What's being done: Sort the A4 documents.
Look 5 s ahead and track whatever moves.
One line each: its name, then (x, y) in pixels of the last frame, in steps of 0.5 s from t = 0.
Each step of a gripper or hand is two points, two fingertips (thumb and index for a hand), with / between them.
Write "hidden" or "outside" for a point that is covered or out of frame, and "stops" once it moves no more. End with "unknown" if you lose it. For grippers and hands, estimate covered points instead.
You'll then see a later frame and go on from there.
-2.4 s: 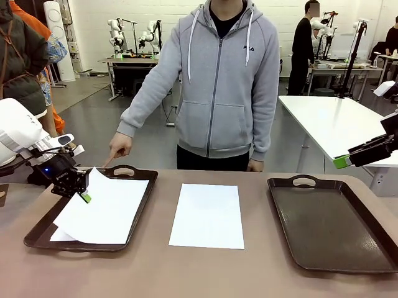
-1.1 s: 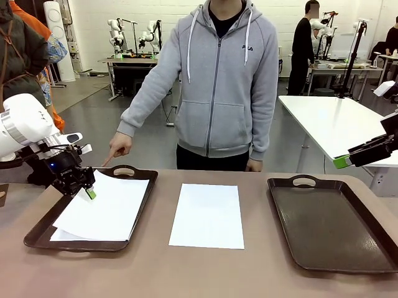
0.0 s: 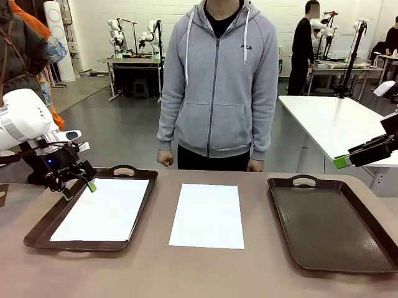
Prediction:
hand on the left: (171, 164)/(167, 166) (175, 165)/(172, 168) (175, 165)/(170, 167) (175, 165)/(170, 167) (175, 165)/(170, 167) (175, 165)/(170, 167) (175, 165)/(170, 167) (174, 165)/(170, 167) (174, 165)/(170, 168) (178, 171)/(172, 173) (189, 183)/(178, 184)
hand on the right: (248, 170)/(253, 172) (248, 170)/(253, 172) (248, 170)/(253, 172) (248, 170)/(253, 172) (248, 170)/(253, 172) (248, 170)/(253, 172) (248, 170)/(253, 172) (248, 170)/(253, 172) (247, 170)/(252, 172) (244, 170)/(249, 174) (238, 171)/(242, 180)
robot's left gripper: (93, 191)/(71, 199) (94, 192)/(71, 199) (94, 192)/(71, 199) (95, 189)/(71, 193) (98, 138)/(76, 137) (88, 134)/(82, 129) (70, 133)/(68, 124) (74, 139)/(69, 131) stops

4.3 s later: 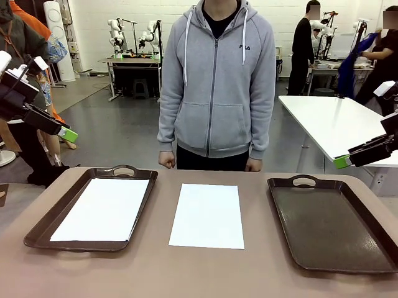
white A4 sheet: (208, 216) (208, 216) (208, 212) (211, 189) (214, 167) (216, 149) (212, 146) (208, 145) (210, 145) (210, 148) (207, 147)
hand on the left: (173, 166)/(169, 168) (185, 178)/(175, 180) (194, 184)/(181, 185) (195, 166)/(183, 169) (196, 149)/(185, 153) (197, 134)/(187, 139) (192, 132)/(183, 137) (188, 133)/(179, 137) (189, 132)/(180, 135) (190, 133)/(181, 136) (186, 133)/(178, 137)
hand on the right: (246, 170)/(251, 172) (240, 170)/(245, 178) (236, 169)/(240, 180) (238, 159)/(244, 167) (240, 149)/(248, 154) (241, 141)/(251, 143) (237, 138)/(246, 140) (232, 135)/(240, 138) (233, 133)/(241, 137) (234, 135)/(242, 138) (243, 140)/(254, 144)

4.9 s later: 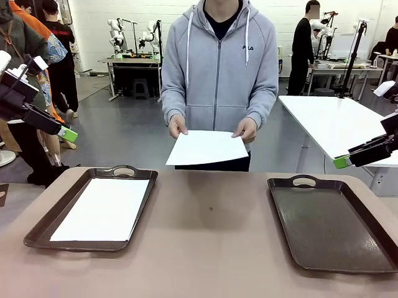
white A4 sheet: (208, 147) (206, 144) (204, 142) (198, 145) (195, 149) (199, 149) (202, 147) (203, 145) (205, 145) (207, 146) (208, 146)
hand on the left: (187, 133)/(178, 138) (186, 133)/(177, 136) (184, 133)/(176, 135) (179, 135)/(172, 136) (175, 137)/(168, 139) (176, 138)/(168, 140) (177, 137)/(170, 139) (178, 136)/(172, 138) (180, 135)/(173, 138) stops
hand on the right: (233, 136)/(241, 138) (286, 157)/(304, 164) (330, 175)/(355, 186) (330, 179)/(355, 190) (324, 177)/(348, 187) (322, 174)/(345, 184) (322, 173)/(346, 183) (324, 173)/(347, 183) stops
robot's right gripper: (349, 155)/(335, 164) (349, 155)/(335, 164) (349, 155)/(335, 164) (349, 155)/(335, 164) (349, 155)/(335, 164) (349, 156)/(334, 165) (303, 166)/(293, 158) (261, 146)/(260, 125) (243, 155)/(241, 132) (232, 157)/(230, 134) (227, 155)/(225, 134)

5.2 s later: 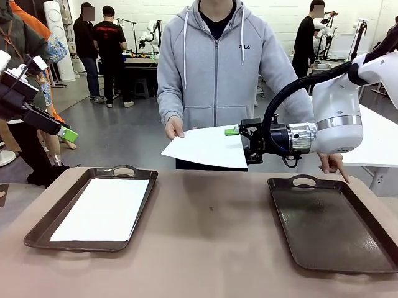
white A4 sheet: (209, 147) (209, 148) (208, 150) (209, 151) (213, 154) (218, 156) (233, 168) (251, 183) (287, 193) (301, 205) (319, 209)
hand on the left: (182, 137)/(175, 140) (182, 135)/(175, 140) (183, 134)/(176, 140) (182, 136)/(175, 142) (176, 150)/(170, 154) (170, 164)/(165, 166) (169, 167)/(165, 169) stops
hand on the right: (326, 173)/(349, 183) (326, 172)/(349, 182) (326, 171)/(348, 180) (325, 171)/(347, 179) (324, 170)/(345, 179) (322, 170)/(344, 179) (322, 169)/(343, 178) (323, 168)/(343, 178) (324, 168)/(344, 177) stops
robot's right gripper: (225, 153)/(224, 136) (223, 148)/(223, 142) (224, 145)/(224, 144) (224, 145)/(224, 145) (224, 145)/(224, 145) (224, 145)/(224, 145) (225, 145)/(225, 145) (256, 163)/(256, 162) (297, 176)/(297, 176) (307, 193)/(307, 193) (331, 194)/(330, 194)

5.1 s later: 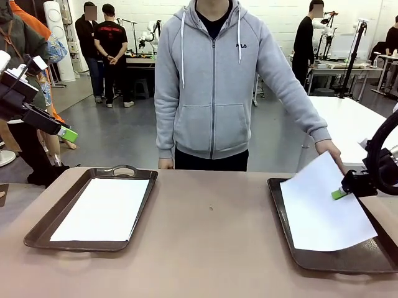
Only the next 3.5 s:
white A4 sheet: (323, 210) (325, 214) (326, 219) (328, 222) (328, 224) stops
hand on the right: (326, 166)/(346, 175) (326, 167)/(348, 175) (327, 167)/(349, 175) (327, 167)/(350, 175) (318, 167)/(339, 175) (270, 166)/(278, 169) (249, 169)/(254, 170) (248, 170)/(253, 172)
robot's right gripper: (333, 198)/(333, 198) (337, 210)/(337, 209) (339, 208)/(336, 207) (346, 210)/(334, 203) (362, 210)/(342, 199) (367, 214)/(344, 202) stops

